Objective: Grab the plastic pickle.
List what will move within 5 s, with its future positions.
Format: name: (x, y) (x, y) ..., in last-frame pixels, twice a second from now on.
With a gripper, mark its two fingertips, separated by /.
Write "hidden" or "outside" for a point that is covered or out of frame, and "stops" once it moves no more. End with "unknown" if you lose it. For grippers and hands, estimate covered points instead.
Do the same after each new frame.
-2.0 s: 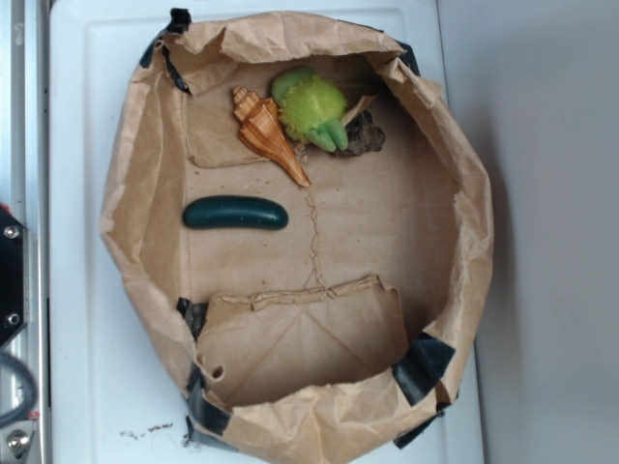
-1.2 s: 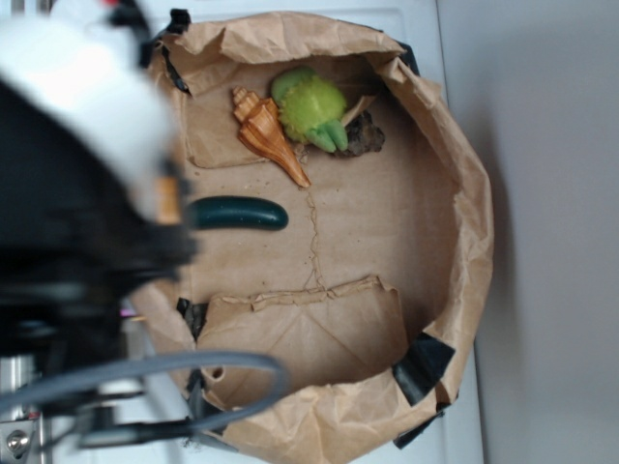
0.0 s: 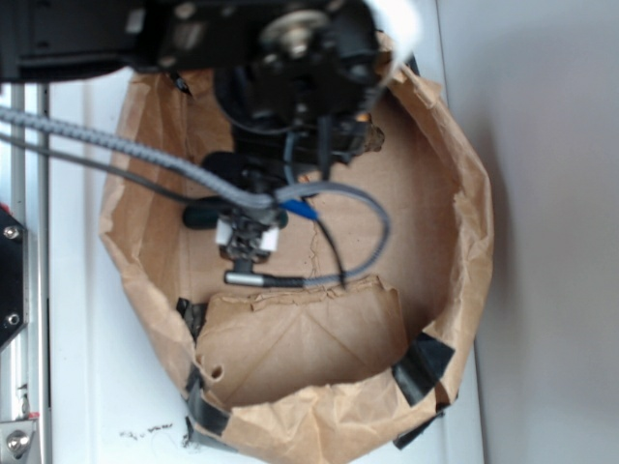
dark green plastic pickle: (236, 212) (236, 212) (236, 212) (232, 205) (225, 199) (232, 207) stops
orange conch shell: (267, 132) (267, 132) hidden hidden (233, 132) (219, 131) stops
black robot gripper: (250, 130)/(327, 145) (246, 130)/(321, 144) (246, 141)/(315, 153) (265, 151)/(327, 163) (231, 145)/(294, 156) (143, 155)/(212, 163) (82, 135)/(162, 128) (187, 84)/(259, 70) (209, 85)/(280, 63) (266, 143)/(329, 107) (264, 166)/(324, 130)

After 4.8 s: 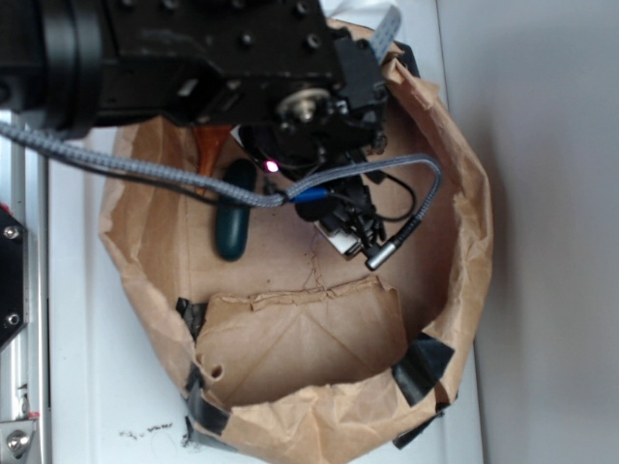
dark green plastic pickle: (234, 209) (234, 209) (230, 216) (214, 227) (209, 238) (208, 246) (208, 246) (208, 246) (208, 246) (208, 246) hidden
orange conch shell: (217, 130) (217, 130) (217, 130) (214, 126) (210, 121) (208, 118) (208, 118) (209, 117) (210, 116) (212, 115) (216, 113)
black robot gripper: (268, 164)/(329, 128) (258, 168)/(318, 132) (243, 179)/(300, 148) (225, 186)/(280, 157) (203, 176)/(265, 147) (189, 160)/(259, 133) (208, 142)/(281, 129) (229, 147)/(295, 153) (250, 151)/(308, 176) (264, 158)/(314, 200) (251, 175)/(286, 224)

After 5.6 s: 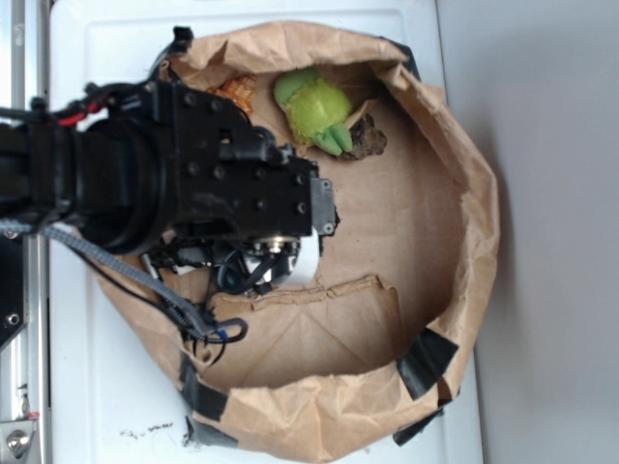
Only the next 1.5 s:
black robot gripper: (237, 195)/(253, 253) (247, 187)/(270, 242) (244, 178)/(266, 214) (236, 170)/(258, 194)

